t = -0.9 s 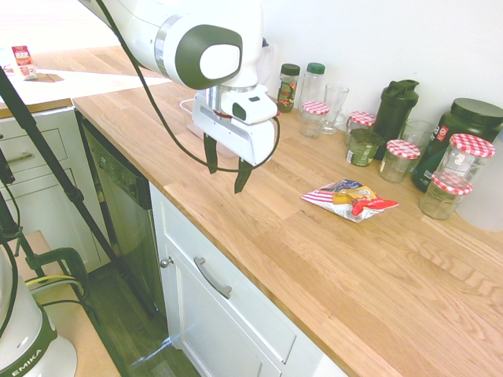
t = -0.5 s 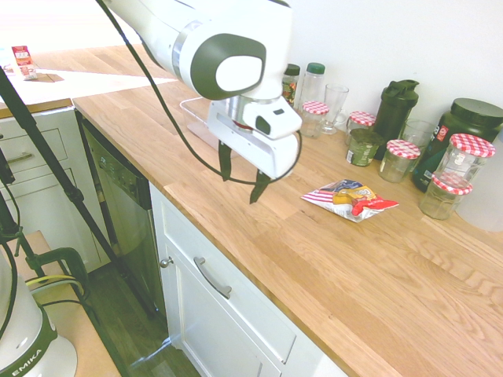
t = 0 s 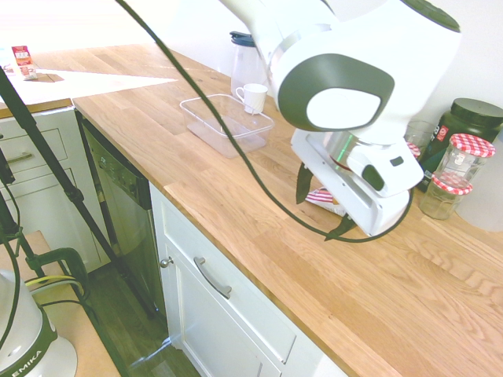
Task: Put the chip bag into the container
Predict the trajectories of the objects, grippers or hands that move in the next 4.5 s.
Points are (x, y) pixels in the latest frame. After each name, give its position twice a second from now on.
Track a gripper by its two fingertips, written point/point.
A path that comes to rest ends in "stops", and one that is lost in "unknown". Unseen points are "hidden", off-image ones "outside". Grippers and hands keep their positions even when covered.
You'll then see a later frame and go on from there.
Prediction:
chip bag: (350, 200) (350, 200) (350, 201) (350, 198) (349, 194) (325, 166) (285, 122) (246, 78) (220, 102) (221, 111)
gripper: (324, 236)/(297, 202) (356, 224)/(333, 192) (365, 222)/(342, 192) (359, 213)/(342, 191) (351, 198)/(344, 189) (344, 167)/(344, 167) (301, 76)/(301, 76) (234, 62)/(234, 62) (214, 92)/(214, 92) (218, 100)/(218, 100)

